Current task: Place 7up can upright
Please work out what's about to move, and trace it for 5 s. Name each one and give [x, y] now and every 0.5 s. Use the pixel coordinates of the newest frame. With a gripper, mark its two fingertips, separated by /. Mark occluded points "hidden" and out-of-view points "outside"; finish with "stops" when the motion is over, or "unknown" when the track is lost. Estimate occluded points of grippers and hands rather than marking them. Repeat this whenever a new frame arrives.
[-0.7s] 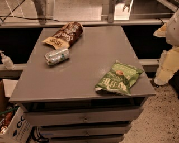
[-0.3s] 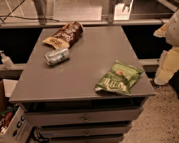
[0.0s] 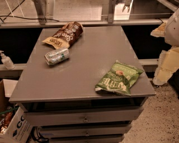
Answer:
robot gripper with yellow fingers: [157, 84]/[152, 34] [141, 90]/[129, 40] [127, 87]/[114, 40] [115, 80]/[102, 38] [102, 74]/[90, 35] [89, 72]/[77, 35] [78, 70]/[66, 35] [70, 69]/[60, 36] [65, 69]/[56, 37] [62, 69]/[54, 39] [60, 67]/[53, 43]

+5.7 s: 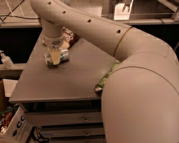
silver and green 7up can: [56, 57] [53, 55] [50, 55] [44, 53] [38, 51] [40, 52] [44, 54] [46, 55] [47, 55] [46, 56] [46, 57]
robot gripper with yellow fingers: [56, 64]/[53, 50] [52, 62]/[51, 49] [47, 61]/[48, 48] [39, 59]/[41, 46] [32, 55]/[35, 43] [34, 56]/[37, 43] [38, 57]/[41, 45] [41, 58]/[44, 47] [42, 59]/[45, 48] [41, 59]/[44, 48] [42, 67]/[46, 46]

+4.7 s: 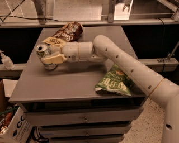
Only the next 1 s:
robot gripper with yellow fingers: [41, 60]/[44, 49] [45, 68]/[50, 45] [55, 71]/[62, 42]

